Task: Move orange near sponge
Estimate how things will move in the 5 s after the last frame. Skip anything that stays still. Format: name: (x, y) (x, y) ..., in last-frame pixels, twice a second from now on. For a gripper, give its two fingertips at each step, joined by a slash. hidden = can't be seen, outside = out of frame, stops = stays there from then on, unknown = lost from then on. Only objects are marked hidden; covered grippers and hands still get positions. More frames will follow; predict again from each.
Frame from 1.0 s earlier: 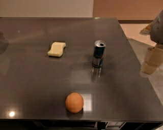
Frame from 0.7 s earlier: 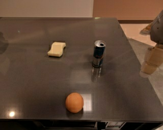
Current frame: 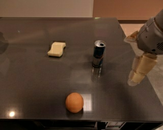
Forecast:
orange: (74, 103) (74, 103) (74, 103) (74, 103) (74, 103) (74, 103) (74, 101) (75, 94) (75, 80) (70, 68) (63, 63)
robot gripper: (124, 40)/(131, 84) (106, 51)/(118, 98) (92, 60)/(106, 109) (83, 67)/(97, 115) (74, 73)/(87, 121) (70, 81)/(82, 121) (69, 91)/(76, 112) (71, 84)/(77, 104) (70, 71)/(77, 89) (66, 61)/(72, 77) (60, 56)/(64, 71)

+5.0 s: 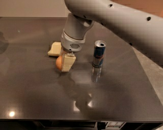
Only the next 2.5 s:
orange: (63, 63) (62, 62) (60, 62) (59, 60) (60, 59) (61, 58)
robot gripper: (60, 56)/(64, 71) (59, 55)/(62, 70) (58, 55)/(60, 69) (57, 54)/(59, 67) (60, 50)/(60, 70) (62, 46)/(61, 72)

